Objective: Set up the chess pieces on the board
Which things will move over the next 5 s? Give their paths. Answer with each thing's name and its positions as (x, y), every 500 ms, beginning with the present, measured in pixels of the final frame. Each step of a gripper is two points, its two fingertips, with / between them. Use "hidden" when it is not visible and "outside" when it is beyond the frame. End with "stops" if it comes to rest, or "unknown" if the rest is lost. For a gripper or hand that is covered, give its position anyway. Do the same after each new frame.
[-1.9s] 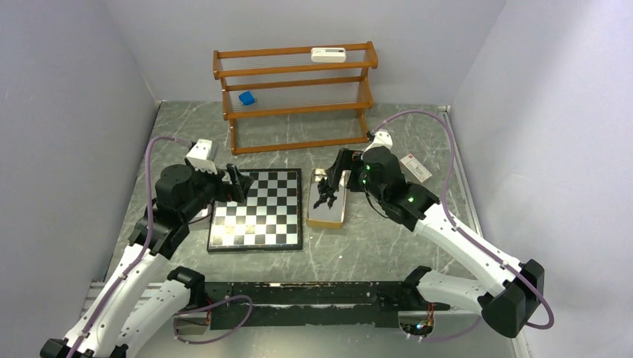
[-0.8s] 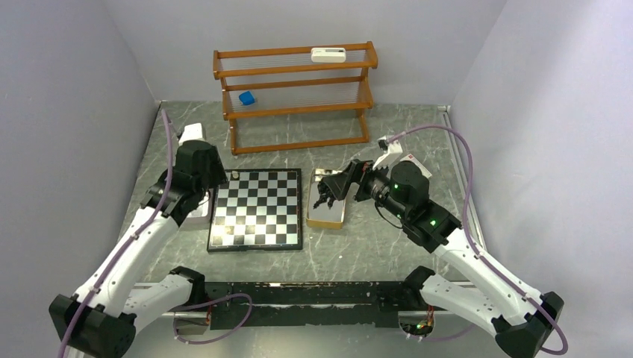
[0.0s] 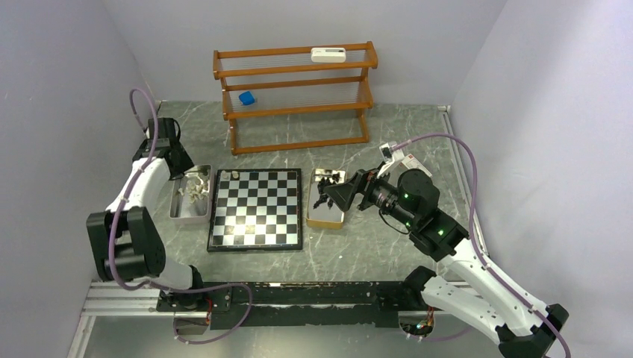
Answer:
white chess piece: (191, 183) (191, 183) (191, 183) (191, 183) (190, 182) (186, 177) (202, 175) (224, 174) (246, 173) (252, 174) (252, 174)
robot's left gripper: (177, 173)/(187, 167) (183, 181)/(191, 176) (187, 184)/(193, 181) (189, 183)/(192, 182) (188, 183)/(191, 182) (183, 175)/(185, 174) (209, 163)/(212, 162) (244, 164)/(246, 164) (249, 169)/(252, 169) stops
robot's right gripper: (325, 188)/(346, 180) (323, 189)/(343, 181) (324, 190)/(344, 182) (325, 190)/(345, 183) (325, 192)/(346, 185) (326, 193)/(346, 185) (329, 192)/(350, 185) (332, 190)/(354, 184) stops

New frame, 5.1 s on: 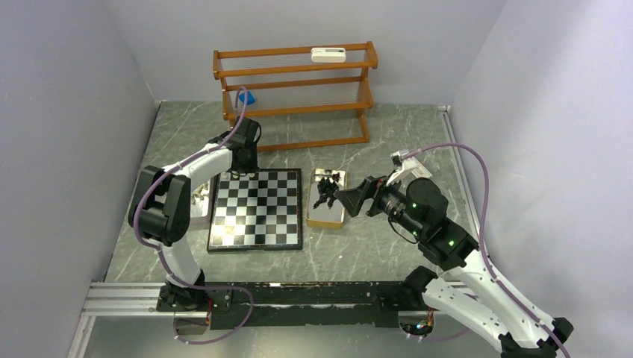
robot's left gripper: (251, 171)/(253, 171) (252, 172)/(254, 171) (251, 172)/(257, 172) (250, 169)/(258, 169) (231, 151)/(239, 150) (188, 159)/(194, 156) (191, 174)/(197, 171) (192, 176)/(199, 173) stops

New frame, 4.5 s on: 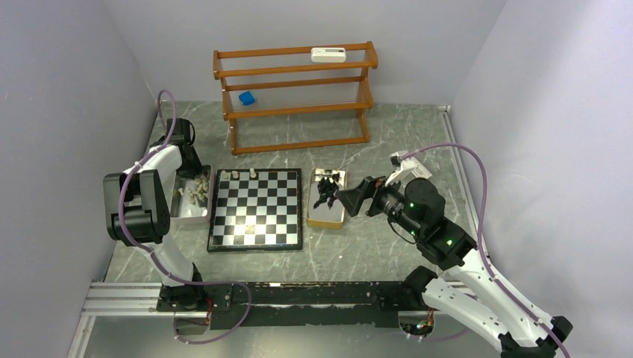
white chess piece: (199, 177) (200, 173) (202, 169) (204, 164) (226, 165) (242, 167) (242, 170) stops
robot's left gripper: (195, 178)/(198, 177) (195, 178)/(196, 177) (193, 175)/(194, 174) (200, 163)/(202, 163) (237, 159)/(239, 159) (241, 164)/(243, 164) (242, 168)/(243, 168) (242, 170)/(244, 169) stops

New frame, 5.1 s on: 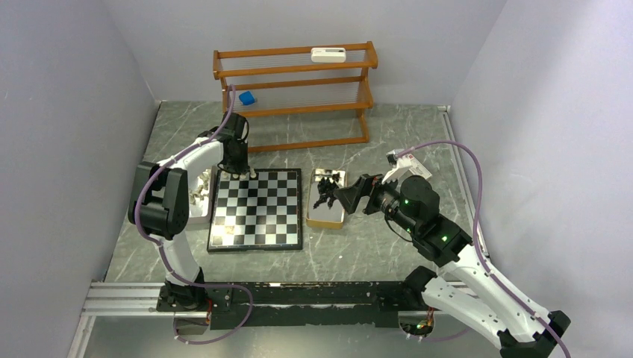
white chess piece: (193, 196) (193, 196) (193, 196) (193, 196) (193, 196) (193, 196) (193, 196) (193, 196) (193, 196) (195, 192) (200, 182)
robot's left gripper: (243, 173)/(246, 173) (243, 173)/(247, 173) (243, 173)/(247, 173) (242, 166)/(247, 165) (209, 149)/(216, 147) (185, 181)/(191, 178) (186, 195)/(193, 192) (188, 198)/(194, 195) (190, 197)/(192, 197) (189, 194)/(190, 194) (186, 187)/(187, 186)

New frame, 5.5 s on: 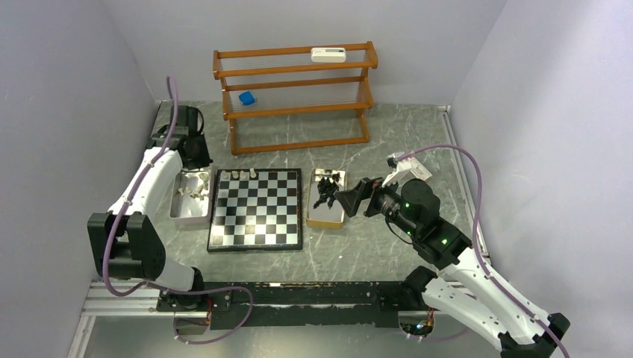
white chess piece: (206, 170) (235, 167) (266, 164) (275, 172) stops
robot's left gripper: (204, 165)/(206, 165) (232, 171)/(234, 171) (264, 163)/(266, 163) (276, 171)/(278, 171) (275, 170)/(277, 170) (274, 172)/(276, 172) (274, 171)/(277, 172) (273, 171)/(276, 172) (272, 172)/(277, 173) (270, 167)/(279, 168) (244, 153)/(266, 154)

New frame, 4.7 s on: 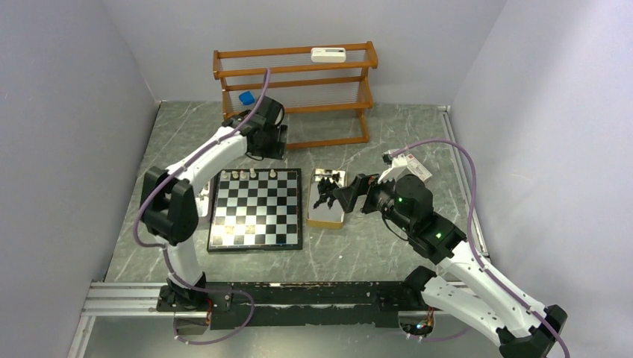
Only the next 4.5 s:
small white chess pawn: hidden (200, 191) (200, 191) (200, 191) (200, 191) (200, 191) (199, 190) (201, 186) (213, 183) (225, 183)
robot's left gripper: (262, 155)/(281, 158) (204, 162)/(221, 158) (184, 181)/(194, 176) (194, 191)/(200, 188) (197, 196)/(204, 193) (201, 196)/(203, 195) (199, 192)/(201, 191) (201, 183)/(202, 182) (224, 176)/(226, 176) (226, 181)/(227, 181)

